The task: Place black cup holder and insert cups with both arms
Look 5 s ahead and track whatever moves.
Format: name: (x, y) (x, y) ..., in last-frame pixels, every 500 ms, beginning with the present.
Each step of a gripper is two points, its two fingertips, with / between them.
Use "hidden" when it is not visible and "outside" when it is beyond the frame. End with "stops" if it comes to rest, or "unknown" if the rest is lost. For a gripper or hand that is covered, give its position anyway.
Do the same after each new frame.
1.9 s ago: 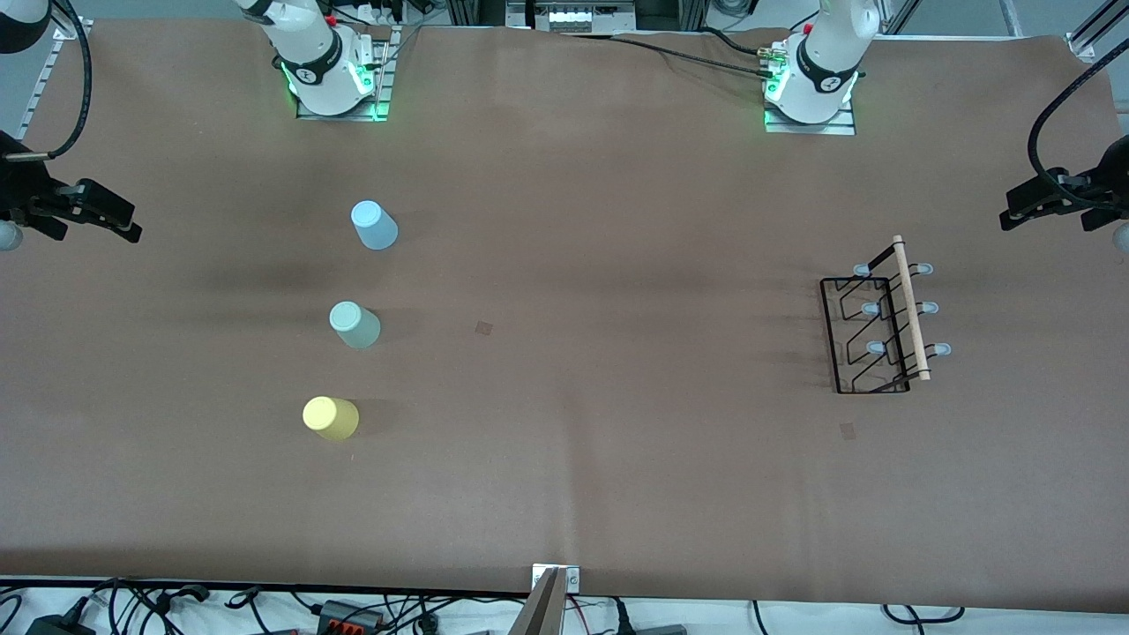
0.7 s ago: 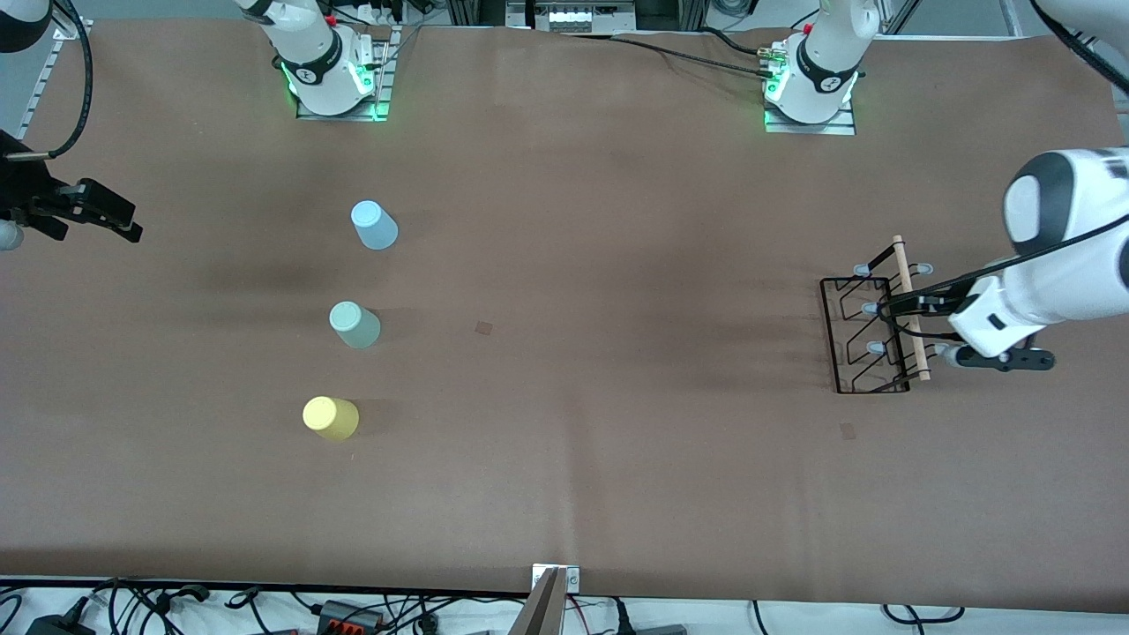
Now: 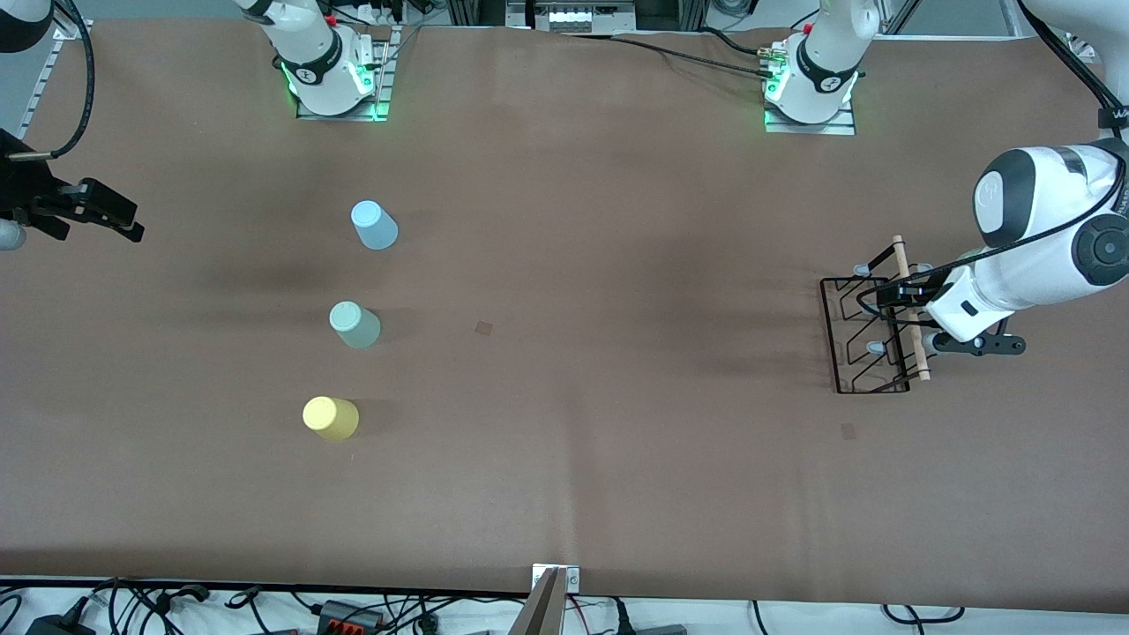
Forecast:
black wire cup holder with wooden handle: (878, 325) (878, 325) (878, 324) (846, 314) (744, 295) (655, 296) (597, 312) (554, 325) stops
pale green cup: (355, 325) (355, 325) (355, 325) (355, 325) (355, 325) (355, 325) (355, 325) (355, 325) (355, 325) (355, 323) (445, 285)
robot's left gripper: (880, 303)/(929, 305) (887, 303)/(924, 304) (898, 305)/(914, 305) (884, 300)/(893, 300) (758, 269)/(768, 269) (608, 248)/(618, 249) (549, 286)/(558, 287) (549, 295)/(561, 296) (623, 317)/(659, 315) (911, 302)/(970, 303) (969, 251)/(1040, 254)
robot's right gripper: (69, 234)/(138, 236) (74, 234)/(142, 236) (81, 236)/(149, 238) (120, 245)/(186, 242) (247, 294)/(303, 294) (294, 308)/(343, 310) (313, 315)/(359, 317) (320, 313)/(365, 315) (328, 314)/(363, 316) (330, 311)/(364, 314) (435, 268)/(472, 272)

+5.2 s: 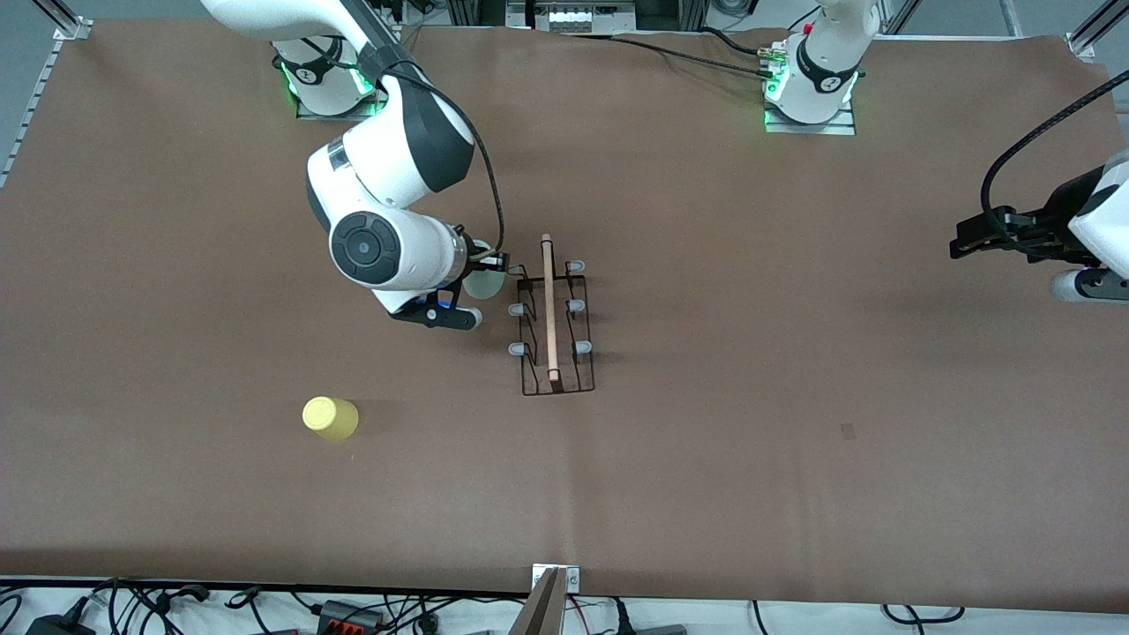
pale green cup: (482, 270) (499, 268) (512, 272) (517, 284) stops
yellow cup: (330, 418) (330, 418) (330, 418) (330, 418) (330, 418) (330, 418) (330, 418) (330, 418) (329, 418) (340, 410) (430, 369)
robot's left gripper: (954, 251)/(1025, 255) (939, 222)/(1011, 221) stops
robot's right gripper: (458, 256)/(494, 261) (477, 254)/(512, 260) (492, 258)/(526, 263) (489, 262)/(536, 271) (407, 311)/(456, 332) (290, 392)/(338, 410) (281, 410)/(331, 417) (286, 418)/(336, 423) (297, 415)/(340, 418) (304, 410)/(340, 410) (412, 365)/(452, 360)

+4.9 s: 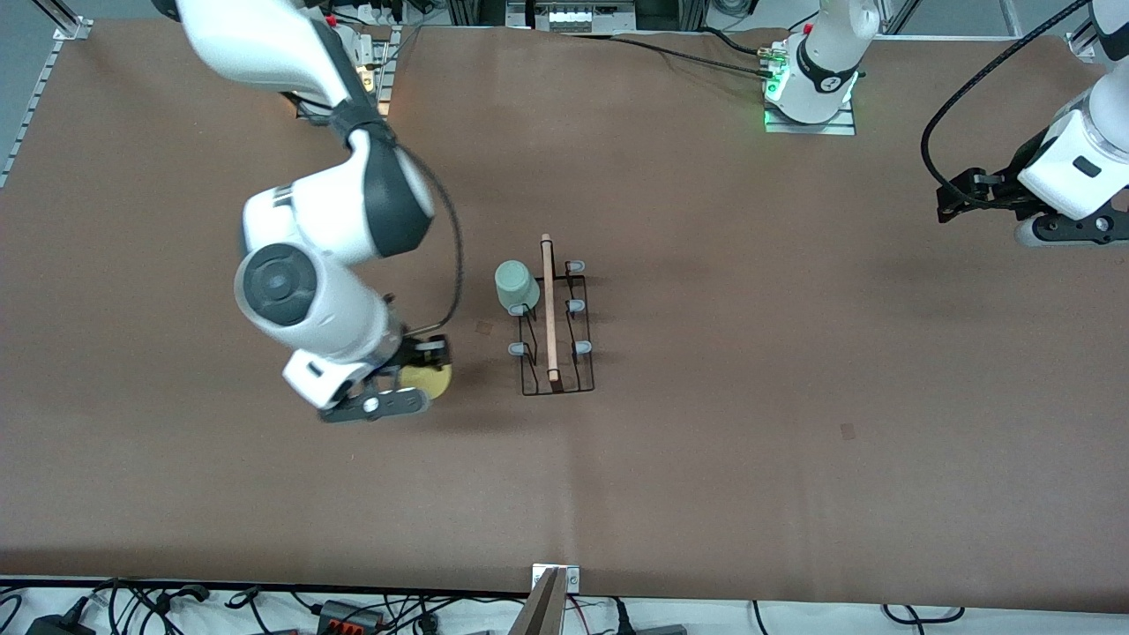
yellow cup: (423, 370) (465, 360) (506, 350) (520, 353) stops
robot's right gripper: (393, 371)/(434, 366) (466, 355)/(505, 350) (491, 347)/(529, 341) (496, 353)/(533, 348) (476, 354)/(529, 347) (322, 353)/(386, 356) (243, 359)/(310, 365) (111, 321)/(178, 329) (47, 278)/(117, 282) (56, 263)/(124, 268) (78, 232)/(143, 237)

